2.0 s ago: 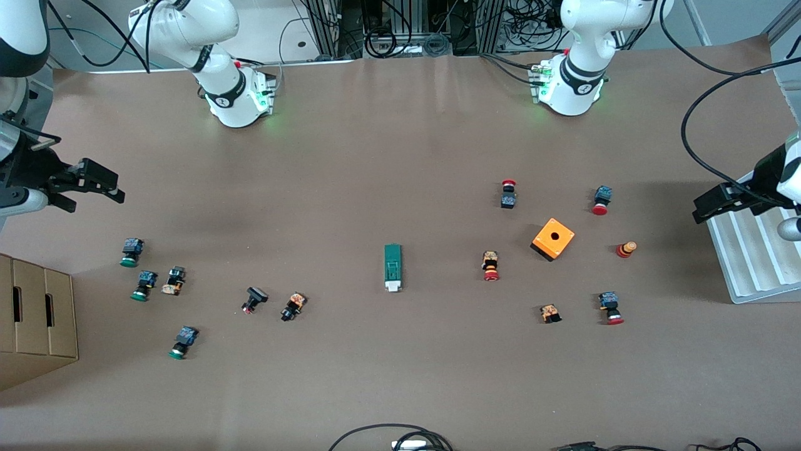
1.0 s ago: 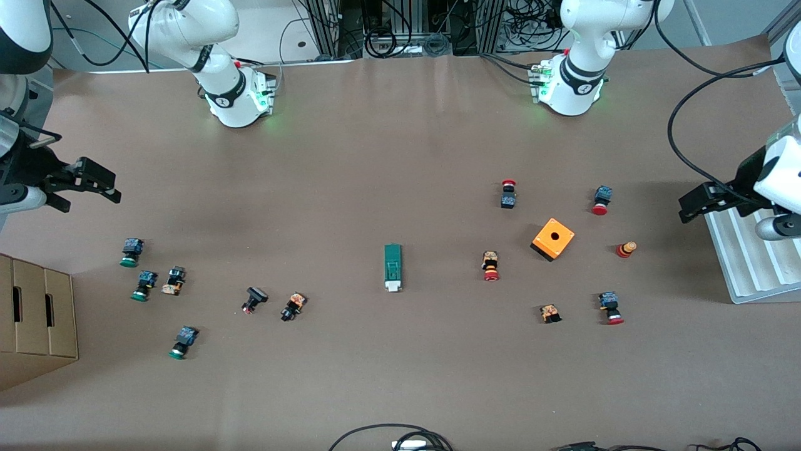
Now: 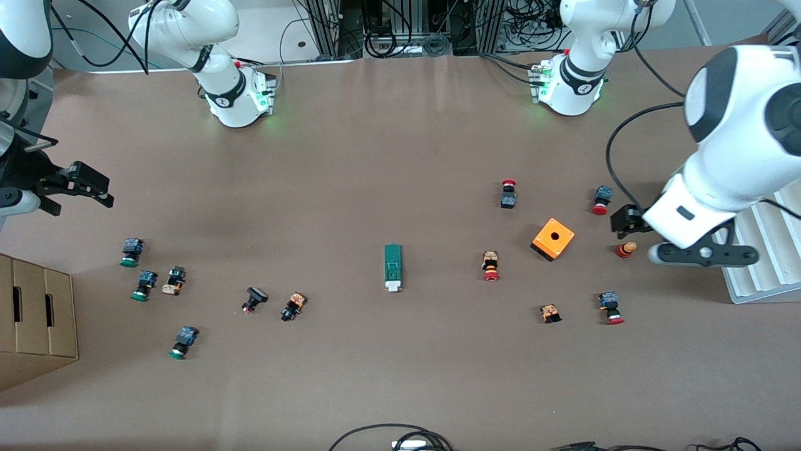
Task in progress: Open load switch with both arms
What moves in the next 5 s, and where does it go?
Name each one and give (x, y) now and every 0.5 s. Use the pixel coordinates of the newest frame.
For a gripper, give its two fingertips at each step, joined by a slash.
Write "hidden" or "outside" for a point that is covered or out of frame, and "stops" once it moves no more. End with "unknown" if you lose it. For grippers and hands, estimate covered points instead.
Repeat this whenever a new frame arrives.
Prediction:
robot's left gripper: (621, 234)/(674, 236) (574, 237)/(625, 242) (519, 248)/(567, 244) (466, 231)/(509, 220) (418, 194)/(458, 176) (382, 200)/(420, 184) (366, 207)/(403, 192) (359, 212)/(395, 200) (355, 211)/(390, 201) stops

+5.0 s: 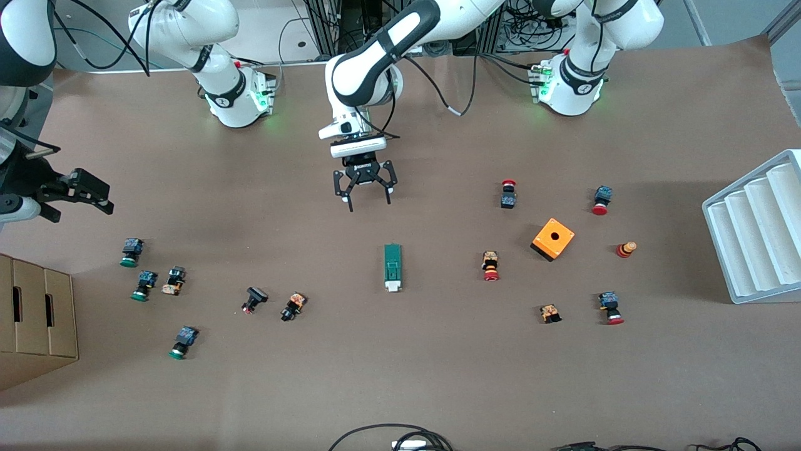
robot's left gripper: (353, 212)/(388, 205) (364, 207)/(398, 201) (372, 216)/(406, 212) (372, 222)/(405, 219) (380, 230)/(413, 226) (376, 236)/(408, 234) (380, 247)/(412, 244) (378, 249)/(410, 246) stops
robot's right gripper: (63, 219)/(111, 211) (63, 219)/(111, 211) (62, 219)/(111, 212) (63, 220)/(112, 213) (69, 223)/(117, 215) (71, 224)/(119, 216) (75, 224)/(123, 216) (81, 225)/(128, 217) (94, 228)/(140, 218) (99, 228)/(145, 218) (112, 232)/(158, 221)

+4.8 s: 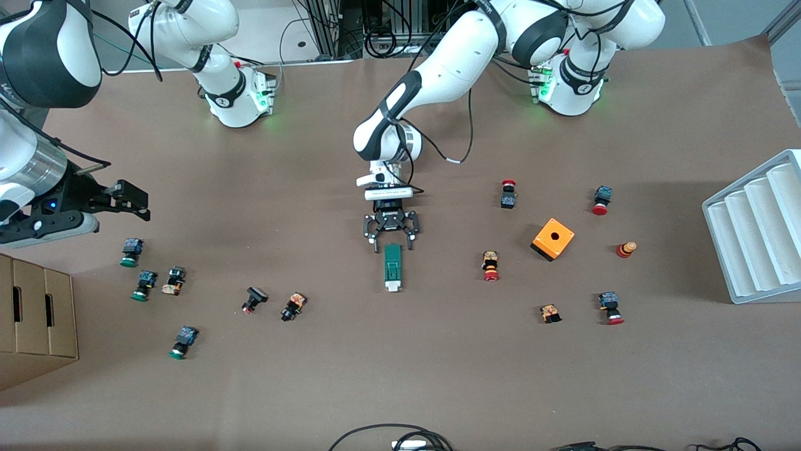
robot's right gripper: (102, 228)/(148, 218) (163, 245)/(208, 242) (258, 256)/(294, 272) (326, 267)/(349, 295) (381, 268)/(392, 299) (392, 271)/(398, 296) (394, 274)/(399, 296) stops

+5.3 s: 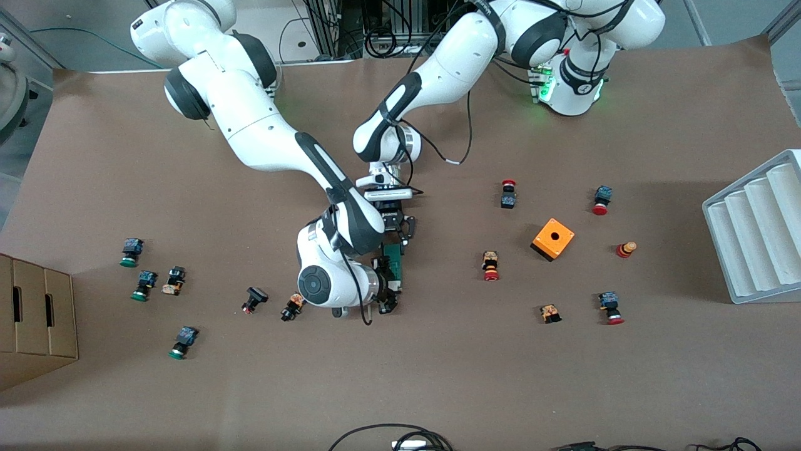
robot's right gripper: (397, 279)/(399, 293) (398, 281)/(400, 291) (399, 281)/(400, 291) (400, 281)/(402, 290) (402, 280)/(403, 288) (401, 280)/(402, 287) (401, 281)/(402, 287) (400, 277)/(401, 283) (398, 273)/(399, 278) stops

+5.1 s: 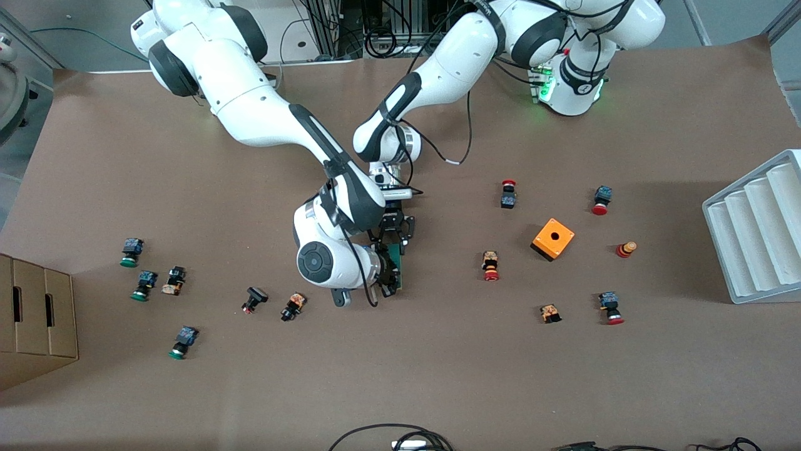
robot's right gripper: (396, 269)/(398, 274) (394, 261)/(397, 270) (394, 261)/(396, 268) (394, 261)/(396, 268) (389, 257)/(392, 265) (386, 254)/(389, 262) (390, 251)/(393, 257) stops

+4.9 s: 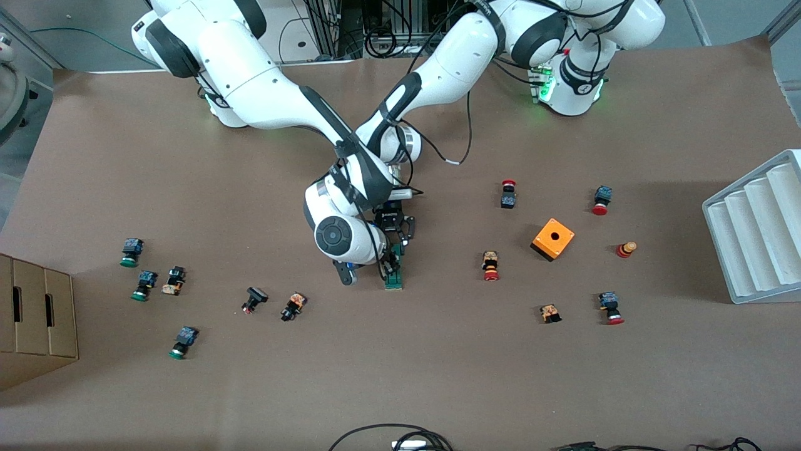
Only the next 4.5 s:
robot's right gripper: (391, 248)/(395, 256) (392, 250)/(394, 256) (392, 250)/(393, 252) (392, 251)/(393, 252) (392, 251)/(393, 252) (392, 251)/(393, 252) (391, 252)/(395, 262) (357, 248)/(376, 277) (241, 248)/(274, 267) (124, 234)/(167, 234)

